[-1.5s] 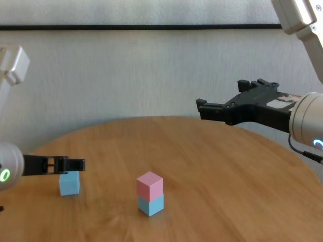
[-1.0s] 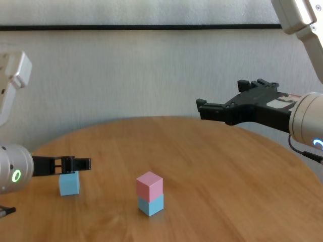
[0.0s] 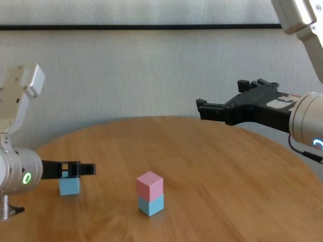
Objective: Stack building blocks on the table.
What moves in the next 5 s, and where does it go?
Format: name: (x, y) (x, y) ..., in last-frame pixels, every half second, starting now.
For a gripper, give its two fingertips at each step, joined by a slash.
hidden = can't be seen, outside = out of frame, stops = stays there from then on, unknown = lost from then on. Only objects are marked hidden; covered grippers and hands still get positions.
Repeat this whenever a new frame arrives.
robot's left gripper: (47, 171)/(87, 168) (46, 172)/(86, 170) (46, 172)/(85, 171) (46, 173)/(84, 171) (47, 172)/(85, 170) (49, 171)/(86, 170) (49, 174)/(87, 174) (48, 176)/(85, 177) (51, 175)/(83, 176) (57, 175)/(77, 176) (59, 166)/(74, 167)

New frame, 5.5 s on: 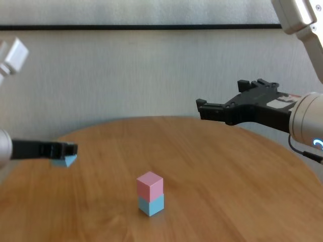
light blue cube: (64, 154) (89, 131) (119, 135) (136, 143) (145, 154) (151, 162) (150, 166) stops
robot's left gripper: (66, 142)/(80, 144) (91, 122)/(104, 125) (123, 121)/(134, 125) (140, 134)/(152, 138) (151, 143)/(162, 148) (152, 150)/(163, 156) (151, 155)/(162, 160) stops

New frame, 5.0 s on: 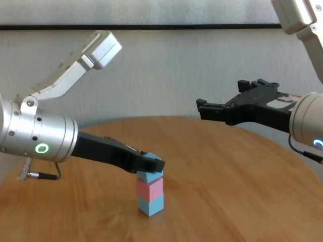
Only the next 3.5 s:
robot's left gripper: (151, 155)/(162, 162) (151, 156)/(161, 162) (150, 157)/(160, 164) (149, 157)/(159, 165) (148, 156)/(162, 166) (145, 147)/(168, 162) (133, 115)/(161, 126) (85, 86)/(118, 93)

